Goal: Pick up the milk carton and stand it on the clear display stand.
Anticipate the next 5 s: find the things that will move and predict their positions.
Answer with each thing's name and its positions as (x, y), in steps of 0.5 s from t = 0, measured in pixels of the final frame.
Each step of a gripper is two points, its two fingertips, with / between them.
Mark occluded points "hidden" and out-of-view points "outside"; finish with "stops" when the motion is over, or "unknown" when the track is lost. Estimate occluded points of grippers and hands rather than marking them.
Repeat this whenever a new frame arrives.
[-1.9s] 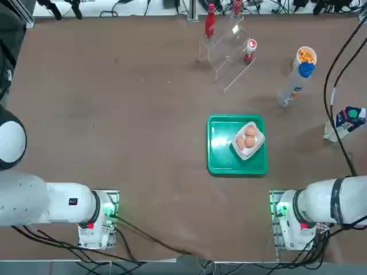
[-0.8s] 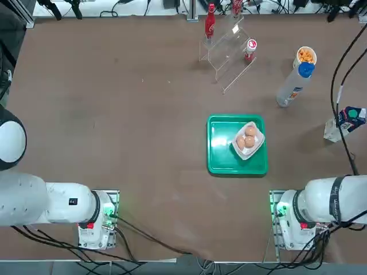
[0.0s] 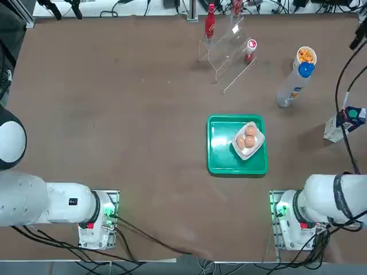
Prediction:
blue and white milk carton: (345, 123) (345, 123) (345, 123) (345, 123) (345, 123) (345, 123) (345, 123) (345, 123) (345, 123) (345, 124) (350, 118)
right gripper: (352, 49)/(366, 43) (354, 78)/(366, 76) (356, 95)/(366, 96) (356, 107)/(366, 113) (354, 113)/(366, 121) (351, 112)/(360, 125) (348, 111)/(356, 126) (348, 110)/(355, 127) (347, 110)/(352, 130) (346, 113)/(350, 132) (353, 106)/(357, 125)

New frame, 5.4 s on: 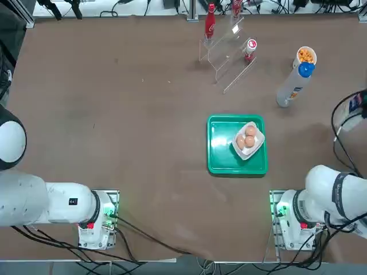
blue and white milk carton: (355, 111) (359, 80) (357, 52) (347, 34) (329, 23) (311, 16) (291, 15) (271, 16) (256, 19) (248, 25) (244, 30)
right gripper: (360, 99)/(364, 117) (366, 82)/(366, 100) outside (352, 17)/(359, 32) (332, 9)/(339, 23) (313, 4)/(319, 17) (292, 3)/(297, 14) (270, 3)/(275, 13) (254, 6)/(259, 15) (246, 11)/(250, 21) (241, 16)/(245, 26)

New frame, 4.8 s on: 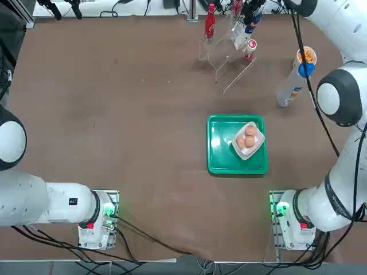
blue and white milk carton: (245, 28) (242, 33) (238, 36) (237, 36) (237, 35) stops
right gripper: (243, 14)/(247, 24) (240, 18)/(243, 29) (235, 22)/(238, 33) (233, 23)/(236, 34) (233, 22)/(235, 33) (232, 20)/(233, 31) (232, 16)/(234, 26) (233, 9)/(235, 19) (235, 3)/(236, 11) outside outside

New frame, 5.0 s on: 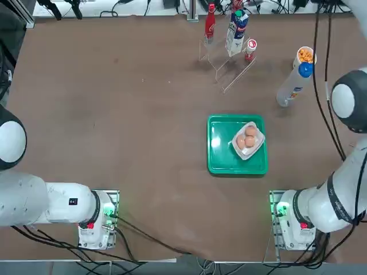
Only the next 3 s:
right gripper: outside outside (313, 6)/(335, 8) (321, 19)/(343, 19) (324, 19)/(346, 18) (321, 22)/(342, 18) (313, 21)/(334, 17)

